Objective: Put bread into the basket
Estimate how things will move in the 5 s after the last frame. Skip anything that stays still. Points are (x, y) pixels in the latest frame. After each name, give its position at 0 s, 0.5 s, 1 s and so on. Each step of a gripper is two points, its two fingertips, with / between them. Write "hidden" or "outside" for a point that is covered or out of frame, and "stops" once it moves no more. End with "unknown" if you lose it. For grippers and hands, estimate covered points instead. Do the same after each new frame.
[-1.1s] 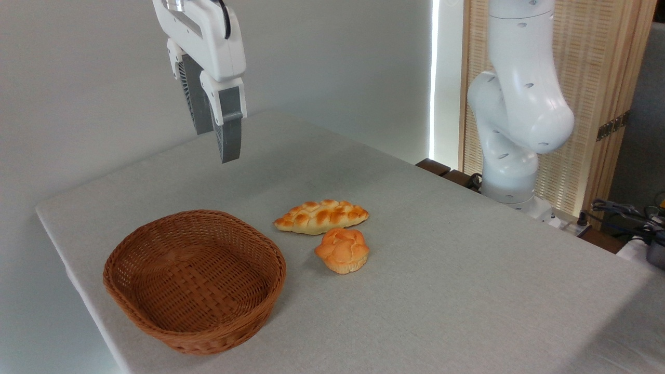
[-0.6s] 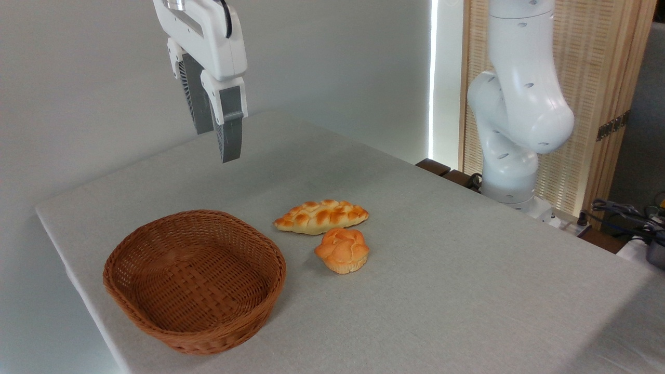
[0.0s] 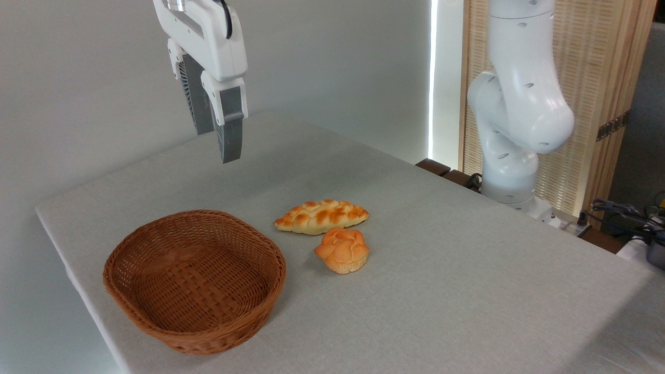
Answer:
robot gripper: (231, 161)/(206, 132) (234, 161)/(205, 134) (235, 157)/(199, 133) (228, 153)/(195, 129) (228, 153)/(194, 129) (228, 154)/(195, 130) (238, 180)/(206, 157) (303, 222)/(277, 197) (350, 247)/(329, 220) (351, 259)/(331, 232) (347, 270)/(335, 247)

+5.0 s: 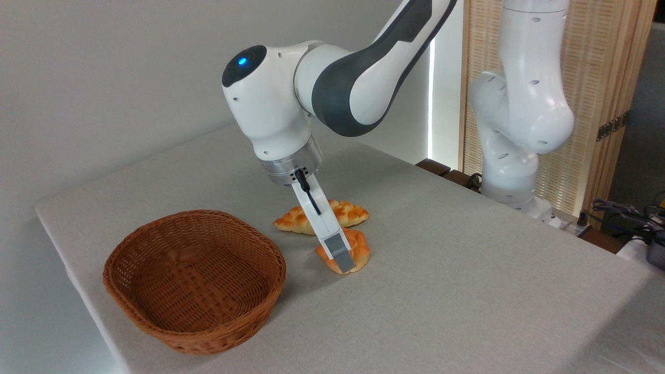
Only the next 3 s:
round orange bread roll: (344, 251) (311, 237) (279, 237) (246, 248) (213, 260) (204, 273) (201, 287)
robot gripper: (347, 270)/(335, 247) (313, 250)/(303, 229) (280, 248)/(269, 226) (248, 258)/(233, 234) (216, 268)/(198, 242) (228, 238)/(205, 212) (250, 198)/(221, 173)

